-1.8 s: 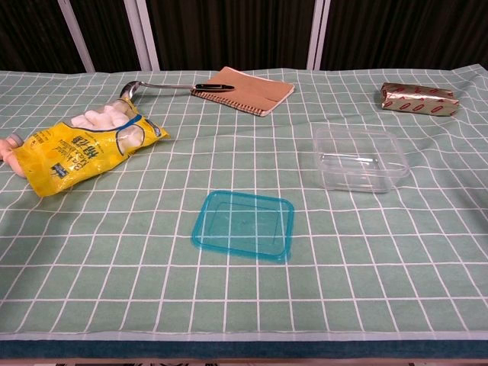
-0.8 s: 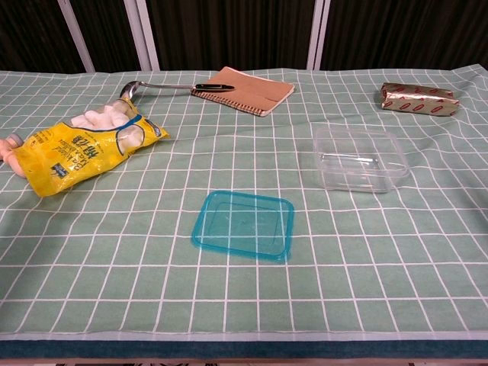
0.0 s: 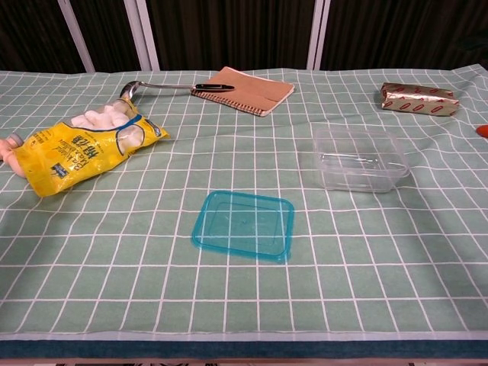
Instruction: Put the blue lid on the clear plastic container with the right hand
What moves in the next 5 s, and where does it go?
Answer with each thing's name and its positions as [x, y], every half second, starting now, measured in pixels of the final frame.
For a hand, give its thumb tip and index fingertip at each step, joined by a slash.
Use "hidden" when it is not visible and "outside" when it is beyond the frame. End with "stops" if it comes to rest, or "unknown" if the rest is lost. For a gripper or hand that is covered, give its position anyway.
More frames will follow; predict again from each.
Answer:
right robot hand: [477, 130]/[460, 46] [410, 164]/[383, 85] [380, 172]/[354, 92] [334, 197]/[312, 115] [293, 221]/[275, 138] [276, 239]/[260, 158] [260, 244]/[249, 167] [249, 250]/[242, 173] [240, 261]/[239, 181] [234, 260]/[235, 181] [234, 260]/[236, 182]

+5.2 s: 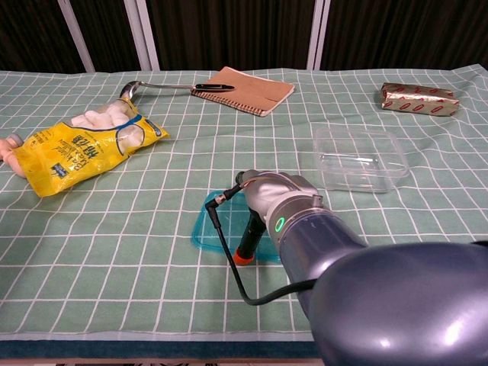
blue plastic lid: [244, 225] [244, 225] [244, 224] [244, 224] [248, 225] [249, 215] [242, 192] [259, 137] [313, 92] [364, 98] [380, 111]
right robot hand: [234, 260]/[237, 182] [234, 261]/[237, 184] [234, 261]/[239, 182] [236, 259]/[240, 182] [241, 259]/[243, 182] [240, 251]/[243, 172] [233, 229]/[238, 149] [249, 171]/[254, 91] [307, 123]/[309, 49] [367, 128]/[345, 61] [382, 138]/[360, 76]

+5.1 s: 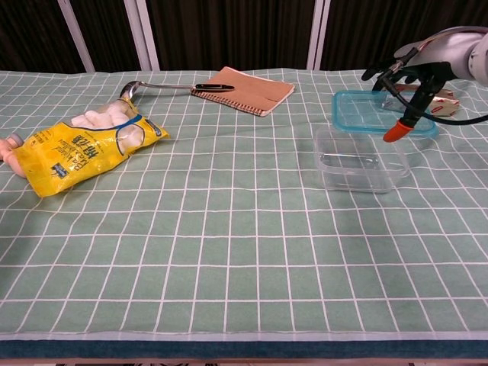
blue plastic lid: [382, 113] [374, 130] [368, 138] [366, 142] [364, 144] [364, 146] [364, 146] [363, 147] stops
right robot hand: [384, 140]/[362, 79] [375, 157]/[355, 96] [369, 165]/[349, 104] [367, 169]/[346, 108] [365, 172]/[344, 111] [366, 172]/[345, 112] [366, 173]/[345, 113] [365, 174]/[344, 114] [363, 176]/[343, 115] stops

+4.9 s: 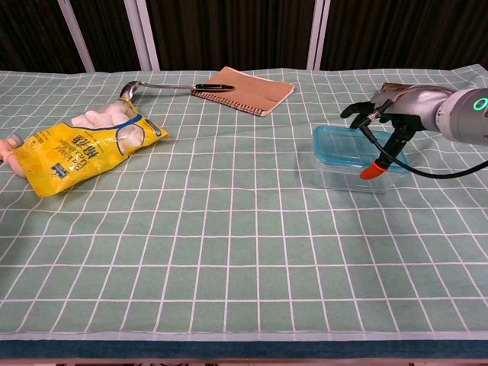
right robot hand: [361, 177]/[341, 117] [364, 172]/[344, 115] [366, 163]/[346, 115] [371, 157]/[351, 108] [386, 112]/[371, 84] [396, 105]/[393, 96] [401, 110]/[402, 107] [403, 133]/[405, 130] [393, 146]/[395, 143] [393, 153]/[395, 150] [390, 153]/[391, 150]

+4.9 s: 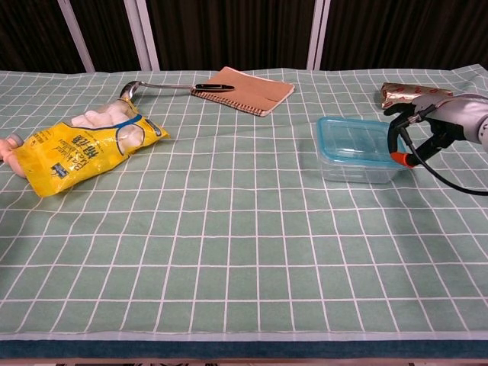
right robot hand: [391, 155]/[393, 152] [385, 145]/[386, 142] [361, 133]/[362, 131] [334, 143]/[336, 140] [327, 151]/[329, 149] [327, 153]/[328, 150] [332, 133]/[334, 131] [335, 115]/[336, 113] [331, 119]/[333, 117] [332, 125]/[334, 122] [333, 128]/[335, 125]

